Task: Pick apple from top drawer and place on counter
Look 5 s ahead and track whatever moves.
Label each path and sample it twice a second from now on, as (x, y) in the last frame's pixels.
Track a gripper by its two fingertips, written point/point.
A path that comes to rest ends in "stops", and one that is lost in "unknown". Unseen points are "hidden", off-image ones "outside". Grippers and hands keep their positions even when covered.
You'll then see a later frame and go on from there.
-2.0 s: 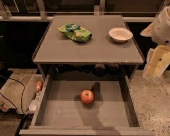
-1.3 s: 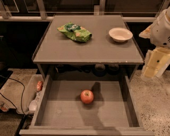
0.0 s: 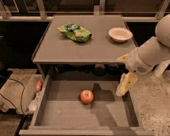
red apple: (87, 97) (87, 97) (87, 97) (87, 97) (87, 97) (87, 97) (87, 97) (87, 97) (88, 97) (90, 95) (91, 89)
robot gripper: (118, 95)/(117, 59) (109, 107)/(107, 73) (102, 116)/(100, 82) (93, 114)/(95, 82) (87, 112)/(93, 82) (86, 110)/(92, 85) (84, 109)/(91, 87) (84, 105)/(88, 91) (86, 105)/(90, 91) (88, 104)/(91, 88) (90, 100)/(92, 81)

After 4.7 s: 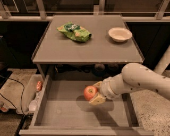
red apple: (91, 93) (92, 87) (92, 81) (93, 75) (100, 64) (107, 51) (104, 41) (99, 36) (96, 39) (94, 42) (94, 42)
robot gripper: (89, 103)/(92, 86) (90, 98)/(92, 79) (90, 92)/(92, 72) (91, 87)/(94, 66) (96, 75)/(100, 56) (101, 60)/(107, 44) (98, 50)/(105, 36) (93, 43)/(101, 31) (91, 46)/(98, 35) (90, 48)/(97, 39) (90, 48)/(97, 39)

